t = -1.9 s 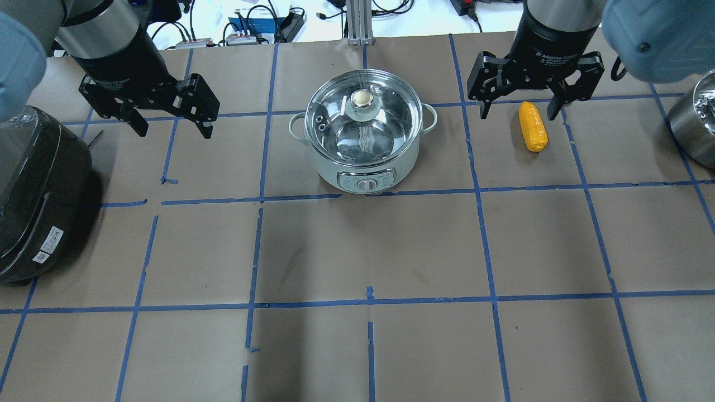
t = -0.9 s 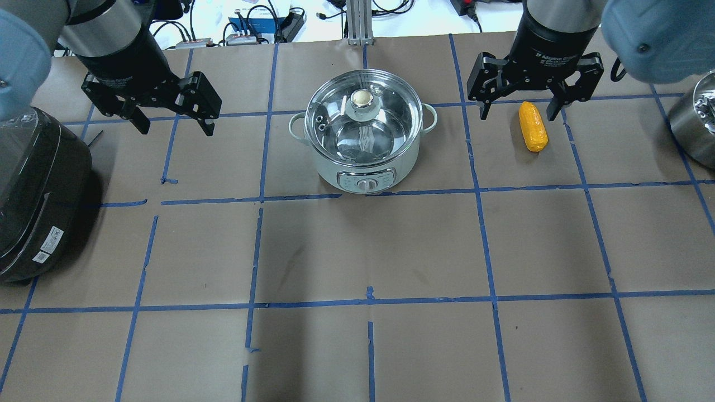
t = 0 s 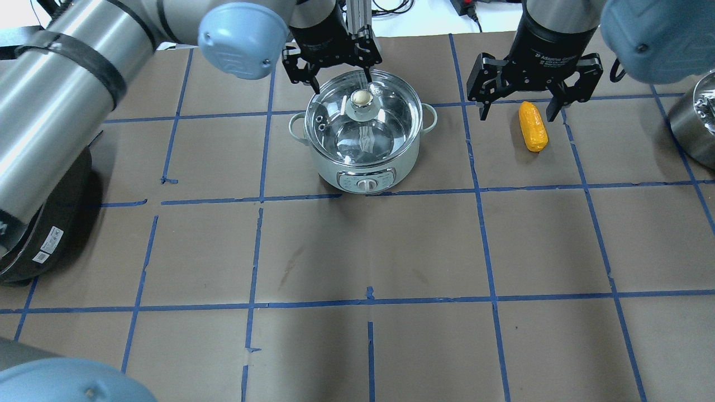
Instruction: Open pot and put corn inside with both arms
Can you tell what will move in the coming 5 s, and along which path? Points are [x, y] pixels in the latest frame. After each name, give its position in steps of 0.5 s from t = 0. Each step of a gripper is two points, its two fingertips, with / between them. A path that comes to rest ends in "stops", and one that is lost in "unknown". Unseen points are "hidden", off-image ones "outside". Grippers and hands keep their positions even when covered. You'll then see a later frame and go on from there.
glass pot lid: [363, 117] [363, 117] [363, 117] [363, 117] [362, 117] [361, 114] [312, 98] [254, 92] [218, 125] [213, 143] [217, 149]
yellow corn cob: [533, 126] [533, 126] [533, 126] [533, 126] [533, 126] [533, 126] [533, 126] [533, 126] [533, 126] [533, 127] [528, 103]
robot's left gripper: [319, 89]/[366, 78] [348, 99]/[391, 87] [346, 99]/[388, 87] [338, 99]/[380, 89] [340, 102]/[377, 94] [348, 100]/[370, 96] [315, 71]/[340, 67] [220, 71]/[243, 71] [200, 110]/[220, 111] [201, 128]/[219, 130] [194, 129]/[224, 131]
robot's right gripper: [485, 115]/[547, 116] [485, 115]/[546, 116] [485, 115]/[546, 116] [485, 115]/[547, 116] [485, 115]/[547, 116] [487, 101]/[548, 102] [512, 56]/[570, 56] [531, 69]/[574, 67] [518, 116]/[551, 114] [520, 127]/[545, 126] [525, 109]/[540, 108]

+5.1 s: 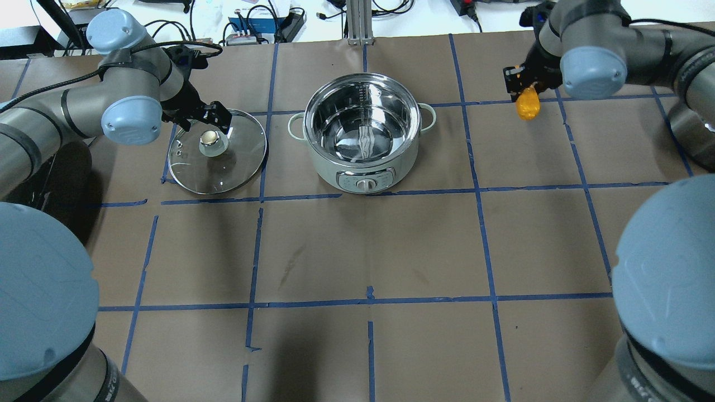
yellow corn cob: [527, 97] [415, 92] [363, 121] [365, 131] stops
robot's left gripper: [191, 128]/[224, 130] [169, 121]/[210, 122] [154, 124]/[205, 126] [168, 127]/[223, 132] [161, 125]/[218, 129] stops
robot's right gripper: [514, 97]/[530, 96] [400, 90]/[417, 88] [355, 120]/[370, 118] [361, 132]/[377, 130] [354, 115]/[394, 110] [419, 85]/[472, 83] [483, 103]/[545, 103] [487, 109]/[550, 110] stops

